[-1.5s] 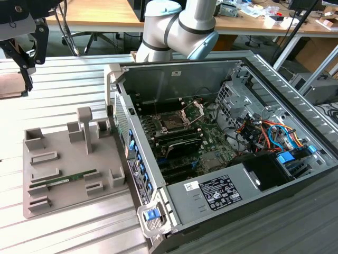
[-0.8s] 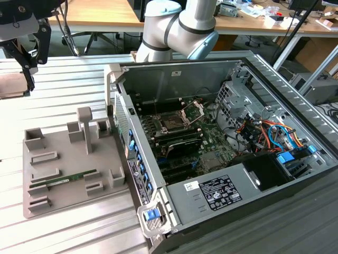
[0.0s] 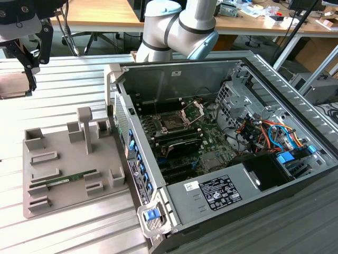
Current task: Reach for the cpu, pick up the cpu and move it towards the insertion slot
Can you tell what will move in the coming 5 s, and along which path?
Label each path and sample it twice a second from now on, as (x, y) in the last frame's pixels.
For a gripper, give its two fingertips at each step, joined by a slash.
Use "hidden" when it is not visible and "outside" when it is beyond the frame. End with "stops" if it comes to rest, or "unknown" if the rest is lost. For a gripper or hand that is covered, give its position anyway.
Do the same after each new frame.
square silver CPU: (12, 85) (14, 85) (16, 85) (18, 85) (20, 85) (22, 85) (24, 84) (27, 84) (29, 84) (32, 84) (36, 84)
gripper: (31, 84)/outside (32, 83)/outside (35, 83)/(0, 88) (36, 83)/(2, 87) (38, 83)/(4, 87) (40, 83)/(7, 87) (43, 83)/(9, 87) (45, 82)/(12, 87) (47, 82)/(14, 87) (49, 82)/(16, 86) (52, 82)/(20, 86)

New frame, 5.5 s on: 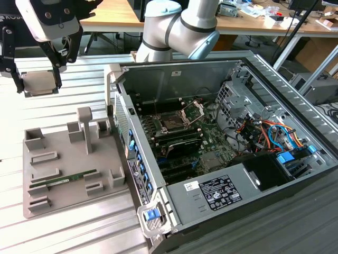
square silver CPU: (40, 83) (43, 83) (47, 83) (50, 83) (53, 82) (56, 82) (60, 81) (63, 81) (66, 81) (69, 81) (72, 81)
gripper: (56, 82)/(24, 86) (58, 81)/(27, 86) (63, 81)/(31, 85) (65, 81)/(35, 85) (69, 81)/(38, 85) (71, 81)/(41, 84) (75, 80)/(45, 84) (78, 80)/(49, 84) (81, 80)/(51, 84) (84, 80)/(55, 83) (86, 79)/(57, 83)

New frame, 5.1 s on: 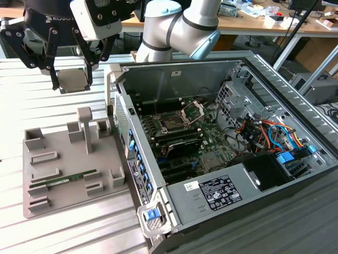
square silver CPU: (73, 80) (76, 80) (79, 80) (82, 80) (84, 80) (87, 79) (90, 79) (93, 79) (95, 79) (97, 78) (99, 78)
gripper: (87, 79)/(58, 83) (90, 79)/(61, 83) (92, 79)/(64, 83) (95, 79)/(67, 82) (98, 79)/(70, 82) (100, 78)/(73, 82) (103, 78)/(76, 82) (106, 78)/(79, 82) (108, 78)/(81, 81) (110, 78)/(83, 81) (111, 78)/(85, 81)

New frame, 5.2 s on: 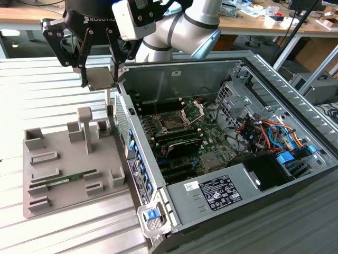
square silver CPU: (100, 78) (102, 78) (110, 77) (116, 77) (118, 77) (120, 77) (121, 76) (123, 76) (124, 76) (126, 76) (128, 76)
gripper: (112, 77)/(86, 81) (114, 77)/(88, 81) (123, 77)/(98, 80) (127, 76)/(102, 80) (128, 76)/(104, 80) (130, 76)/(106, 79) (132, 76)/(107, 79) (133, 76)/(109, 79) (134, 76)/(110, 79) (136, 76)/(112, 79) (137, 76)/(114, 79)

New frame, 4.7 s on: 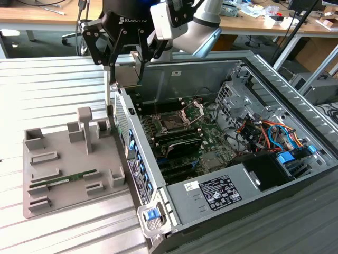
square silver CPU: (126, 76) (129, 76) (131, 76) (132, 76) (134, 76) (135, 76) (137, 75) (138, 75) (140, 75) (142, 75) (143, 75)
gripper: (136, 76)/(113, 79) (138, 76)/(115, 79) (140, 75)/(117, 79) (142, 75)/(119, 78) (144, 75)/(121, 78) (145, 75)/(122, 78) (146, 75)/(124, 78) (148, 75)/(125, 78) (149, 75)/(126, 78) (150, 75)/(128, 78) (152, 75)/(130, 78)

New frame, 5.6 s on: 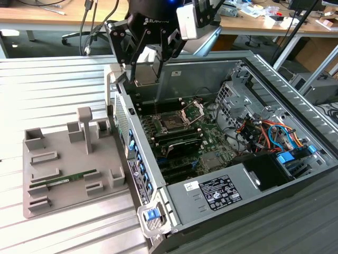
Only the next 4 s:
square silver CPU: (145, 75) (146, 75) (147, 75) (148, 75) (149, 75) (151, 75) (152, 75) (154, 75) (156, 75)
gripper: (154, 74)/(132, 77) (155, 74)/(133, 77) (156, 74)/(134, 77) (156, 74)/(134, 77) (157, 75)/(136, 78) (159, 75)/(137, 78) (160, 75)/(139, 78) (161, 74)/(140, 77) (163, 74)/(142, 77)

